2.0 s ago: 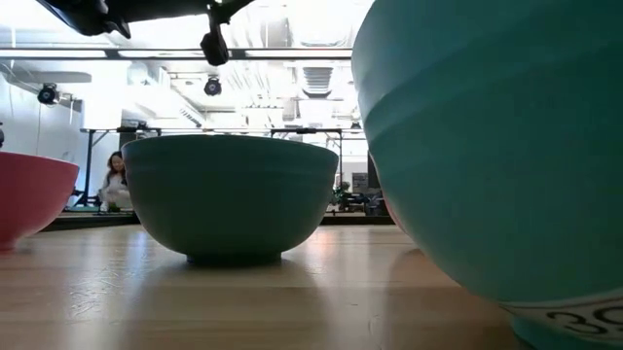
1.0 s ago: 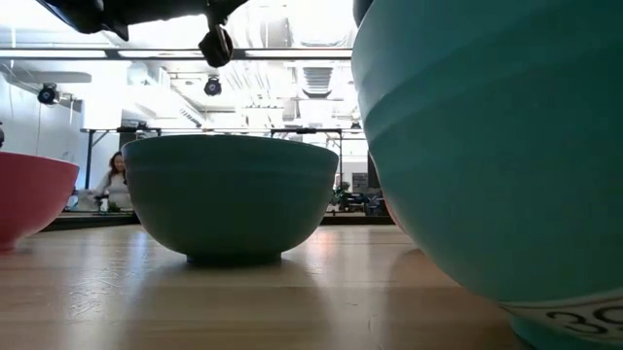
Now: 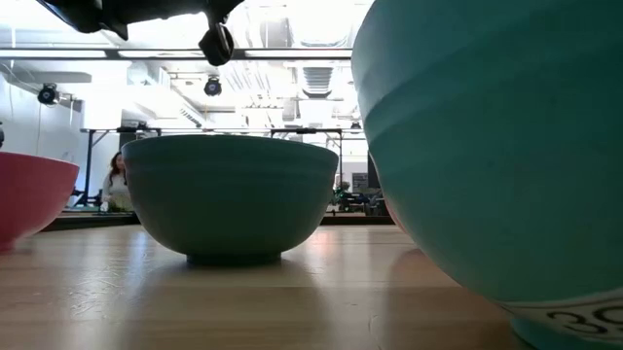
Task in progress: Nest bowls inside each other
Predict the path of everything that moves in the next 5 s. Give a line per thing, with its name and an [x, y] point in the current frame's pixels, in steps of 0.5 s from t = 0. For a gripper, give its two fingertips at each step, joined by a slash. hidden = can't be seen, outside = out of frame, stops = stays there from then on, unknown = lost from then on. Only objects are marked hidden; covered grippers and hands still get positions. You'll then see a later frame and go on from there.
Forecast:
robot's left gripper: outside outside outside outside outside outside outside [61, 55]/[57, 50] [37, 93]/[30, 86] [32, 150]/[14, 145] [34, 179]/[23, 177]
robot's right gripper: [464, 112]/[464, 112] [468, 137]/[468, 138] [472, 152]/[472, 152] [469, 156]/[470, 158] [436, 95]/[443, 104] outside/[421, 3] [420, 3]/[423, 12] [425, 1]/[427, 11] [442, 8]/[443, 17] [446, 9]/[447, 18] [449, 4]/[449, 13]

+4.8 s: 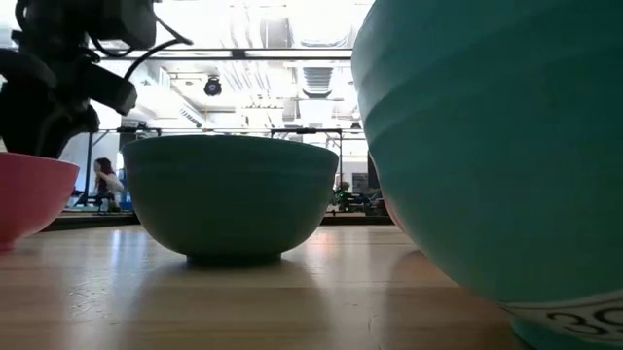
pink bowl: [2, 198] [12, 197] [65, 138] [185, 47] hidden hidden hidden hidden hidden hidden hidden
robot's left gripper: [43, 171]/[28, 168] [26, 178]/[25, 178] [78, 141]/[78, 141] [217, 57]/[217, 57] outside outside outside [394, 84]/[394, 84] [392, 94]/[392, 94] [381, 119]/[381, 119] [382, 114]/[395, 102]
robot's right gripper: [448, 5]/[449, 14] [449, 4]/[449, 13] [448, 3]/[449, 12] outside/[439, 1] outside outside outside [527, 20]/[525, 28] [535, 16]/[531, 25] [538, 36]/[535, 44] [541, 37]/[539, 45]

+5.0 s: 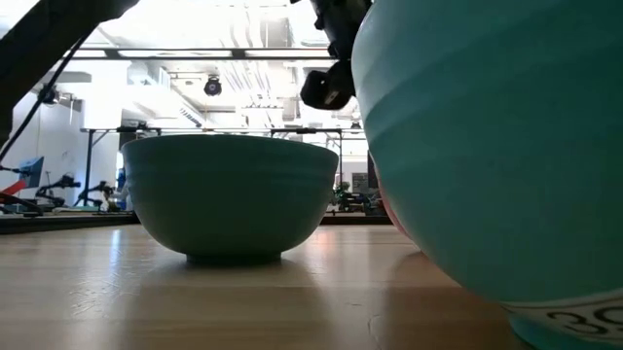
robot's left gripper: [382, 114]/[395, 102] [364, 40]/[373, 20] [371, 40]/[377, 23] [369, 54]/[373, 36] [324, 7]/outside [182, 14]/outside [170, 30]/[165, 8] [180, 38]/[175, 16] [189, 24]/outside [184, 21]/outside [184, 21]/outside
robot's right gripper: [541, 37]/[539, 45] outside [496, 42]/[493, 56] [483, 69]/[483, 81] outside outside outside outside outside outside outside

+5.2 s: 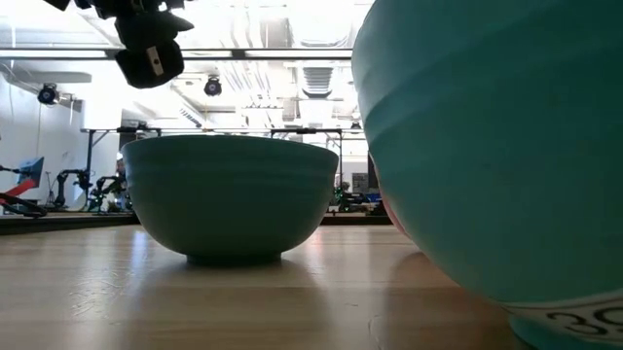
coral bowl: [447, 206] [447, 206] [447, 206] [447, 206] [445, 206] [437, 205] [430, 204] stops
light grey bowl: hidden hidden hidden hidden hidden [436, 164] [428, 161] [424, 160] stops
robot's left gripper: [187, 23]/outside [196, 14]/outside outside outside outside outside outside outside outside outside outside
robot's right gripper: outside outside [434, 7]/[434, 8] [445, 63]/[445, 63] [431, 91]/[431, 91] [427, 110]/[427, 110] [420, 116]/[420, 117] [424, 92]/[424, 92] [420, 96]/[420, 96] [431, 105]/[432, 111] [413, 68]/[416, 80]

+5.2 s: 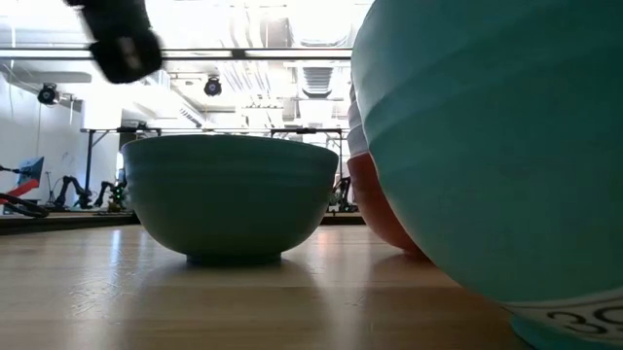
robot's left gripper: [150, 7]/outside outside outside outside outside outside outside outside outside outside [369, 64]/[369, 64]
robot's right gripper: [436, 35]/[438, 46] outside [517, 40]/[520, 49] [520, 38]/[521, 48] [522, 36]/[523, 46] [517, 28]/[519, 38] [513, 18]/[514, 30] outside outside [519, 55]/[516, 68] outside

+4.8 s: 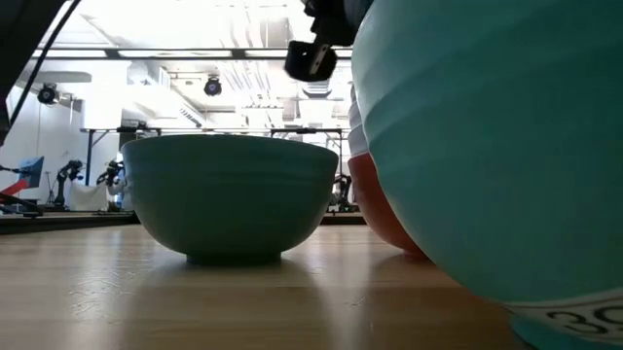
blue bowl: [407, 19] [409, 33] [411, 41] hidden hidden hidden hidden hidden hidden hidden hidden
robot's left gripper: [379, 46]/[379, 46] [368, 68]/[368, 68] [367, 70]/[367, 70] [375, 61]/[376, 59] [368, 59]/[380, 42] [367, 37]/[376, 18] [379, 60]/[385, 43] outside [365, 24]/[365, 6] [361, 34]/[359, 16] [355, 34]/[352, 17]
robot's right gripper: outside/[515, 7] outside outside outside outside [497, 18]/[492, 31] [495, 47]/[491, 58] outside/[485, 5] outside/[455, 1] outside outside

